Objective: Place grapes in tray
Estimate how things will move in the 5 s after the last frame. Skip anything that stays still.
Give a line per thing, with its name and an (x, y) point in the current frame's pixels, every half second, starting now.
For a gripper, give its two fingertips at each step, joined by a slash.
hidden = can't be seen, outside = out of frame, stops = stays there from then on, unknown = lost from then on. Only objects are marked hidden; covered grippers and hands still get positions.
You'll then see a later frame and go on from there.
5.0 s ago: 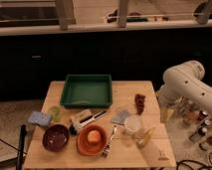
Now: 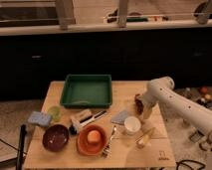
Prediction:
robot's right gripper: (144, 119)/(137, 101) (144, 118)/(137, 100) (145, 117)/(137, 99) (145, 116)/(138, 99) (145, 116)/(138, 99) (146, 116)/(138, 99) (146, 115)/(139, 98) (146, 114)/(139, 98) (146, 112)/(140, 99) (146, 114)/(138, 98) (145, 114)/(136, 98)

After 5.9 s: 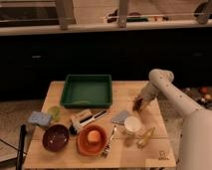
bunch of dark red grapes: (138, 103) (135, 101) (131, 99) (127, 97) (124, 95) (120, 93) (116, 91) (112, 89) (109, 87) (107, 87) (105, 88)
robot's right gripper: (139, 108)/(139, 107) (140, 107)/(139, 106) (139, 104)/(138, 103) (139, 99)/(138, 98) (138, 94)/(137, 93) (132, 91)/(131, 90) (126, 89)/(125, 88) (119, 89)/(118, 88) (112, 90)/(111, 89) (107, 92)/(106, 91) (103, 93)/(103, 92)

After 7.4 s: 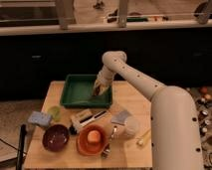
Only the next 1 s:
robot's right gripper: (98, 94)/(97, 93) (101, 96)/(95, 90) (105, 97)/(92, 83)

